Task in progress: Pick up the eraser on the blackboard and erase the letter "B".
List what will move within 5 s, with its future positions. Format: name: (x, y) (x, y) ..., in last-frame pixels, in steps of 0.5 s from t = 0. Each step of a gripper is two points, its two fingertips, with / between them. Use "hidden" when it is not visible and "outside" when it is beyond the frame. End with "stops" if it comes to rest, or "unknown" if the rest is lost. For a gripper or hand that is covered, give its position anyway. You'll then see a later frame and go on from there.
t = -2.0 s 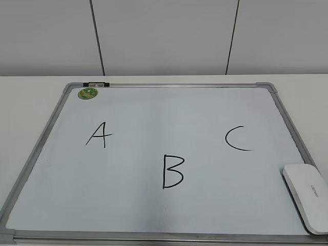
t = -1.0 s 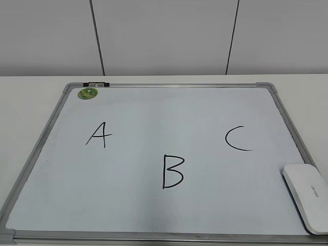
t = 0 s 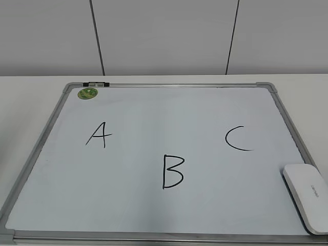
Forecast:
robot's left gripper: outside outside/(28, 88) (31, 120)/(58, 121) (50, 122)/(68, 121) (53, 131)/(68, 131) (55, 131)/(68, 131) (53, 131)/(64, 130) (55, 135)/(64, 135) (61, 135)/(61, 135) stops

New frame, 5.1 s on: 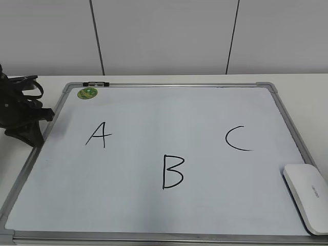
white whiteboard eraser: (309, 198) (309, 198) (309, 198) (309, 198) (309, 198) (309, 197) (311, 189) (313, 182) (308, 174) (268, 170) (227, 165)
robot's right gripper: outside outside outside (316, 185)/outside (304, 195)/outside (296, 201)/outside (297, 205)/outside (298, 204)/outside (302, 177)/outside (251, 147)/(278, 139) (194, 158)/(217, 146)

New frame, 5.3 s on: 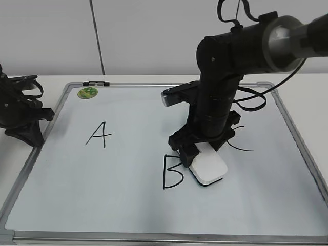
white whiteboard eraser: (201, 161) (189, 167) (177, 175) (155, 188) (163, 166) (165, 170) (167, 175) (172, 166) (199, 151) (184, 146) (169, 141)
robot's right gripper: (186, 165)/(208, 153) (186, 165)/(207, 153) (166, 176)/(187, 162) (137, 195)/(158, 175) (151, 176)/(170, 156) (150, 179)/(170, 160) (151, 182)/(171, 162) (160, 175)/(178, 156) (186, 156)/(205, 142) (187, 155)/(206, 142) (143, 186)/(163, 166)

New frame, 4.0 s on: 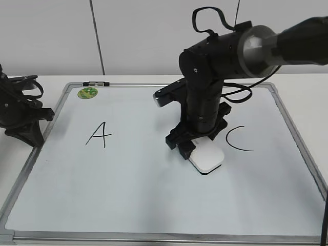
white whiteboard eraser: (199, 151) (184, 146) (169, 141) (154, 136) (214, 106) (272, 83) (304, 104) (295, 122) (292, 130) (290, 134) (288, 139)
robot's right gripper: (186, 156)/(205, 142) (187, 155)/(206, 142) (143, 186)/(163, 166) (135, 151)/(155, 131) (199, 111)/(220, 97) (256, 86)/(281, 79) (288, 105)/(317, 101) (280, 121)/(307, 119) (275, 136)/(300, 133) (273, 141)/(299, 139) (279, 112)/(309, 109)

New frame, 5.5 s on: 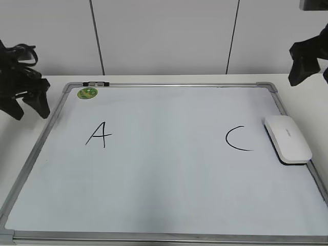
robot's left gripper: (49, 110)/(70, 109) (33, 68)/(58, 67) outside outside outside outside outside outside outside outside outside
robot's right gripper: (293, 84)/(325, 80) (318, 73)/outside outside outside outside outside outside outside outside outside outside

